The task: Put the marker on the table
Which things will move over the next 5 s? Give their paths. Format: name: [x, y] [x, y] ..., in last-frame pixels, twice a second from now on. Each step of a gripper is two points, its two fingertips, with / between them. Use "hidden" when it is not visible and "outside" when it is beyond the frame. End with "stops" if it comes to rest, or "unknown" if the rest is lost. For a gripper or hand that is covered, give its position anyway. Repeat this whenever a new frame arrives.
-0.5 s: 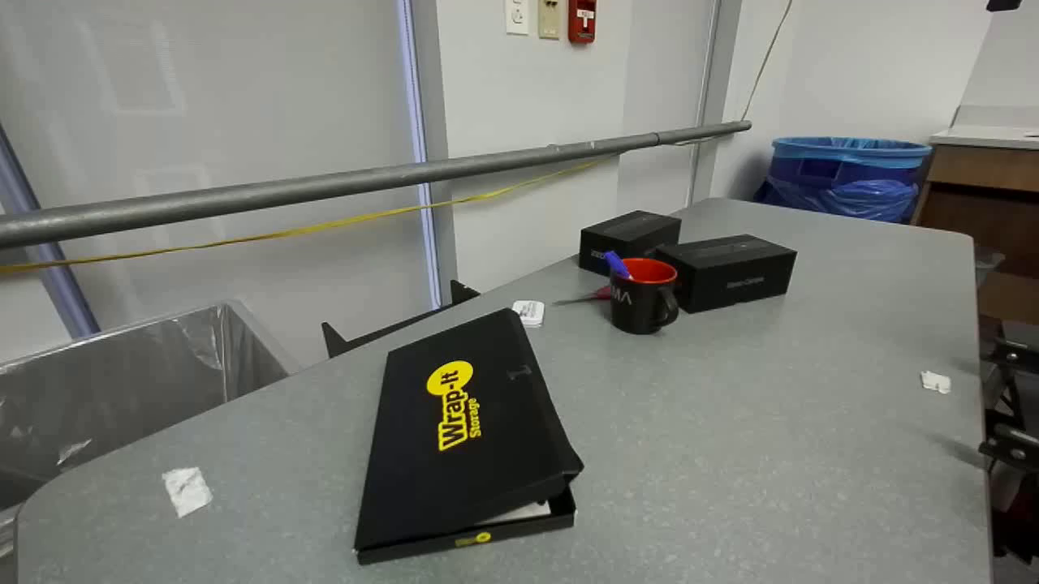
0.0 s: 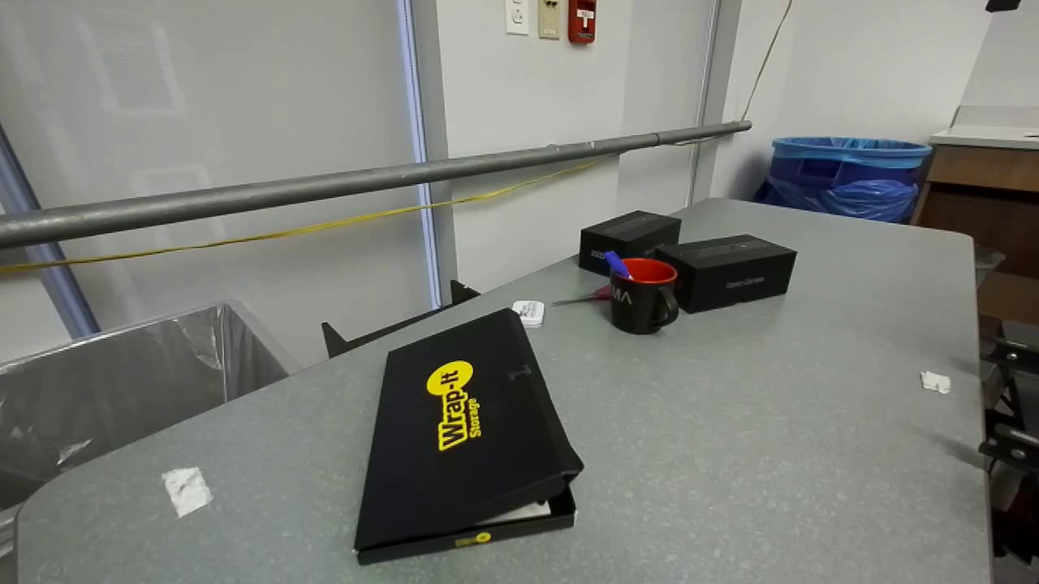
black robot gripper: [998, 10]/[1008, 0] [898, 47]/[916, 47] [799, 84]/[824, 93] [728, 129]/[755, 139] [685, 199]/[701, 195] [662, 229]/[672, 221] [643, 239]/[649, 229] [621, 253]/[627, 239] [608, 268]/[614, 252] [615, 276]/[613, 260] [612, 270]/[611, 260]

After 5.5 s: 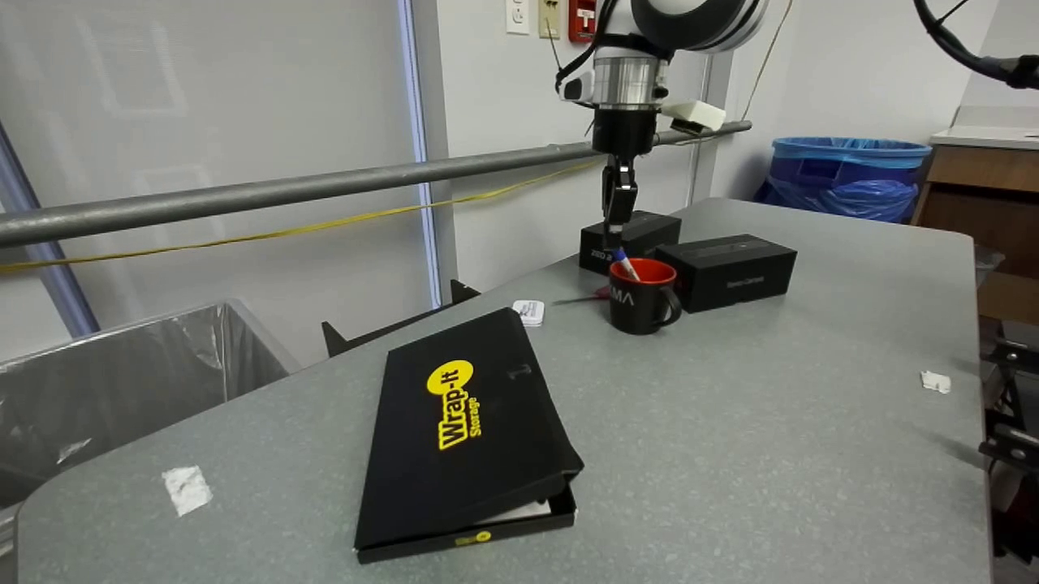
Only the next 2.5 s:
white marker with blue cap: [632, 269] [623, 232] [667, 264] [712, 345] [705, 355] [700, 363]
black robot gripper: [612, 250]/[614, 243] [604, 204]/[608, 199] [639, 231]/[642, 226] [677, 327]/[678, 319] [660, 349]/[662, 337] [646, 367]/[649, 352]

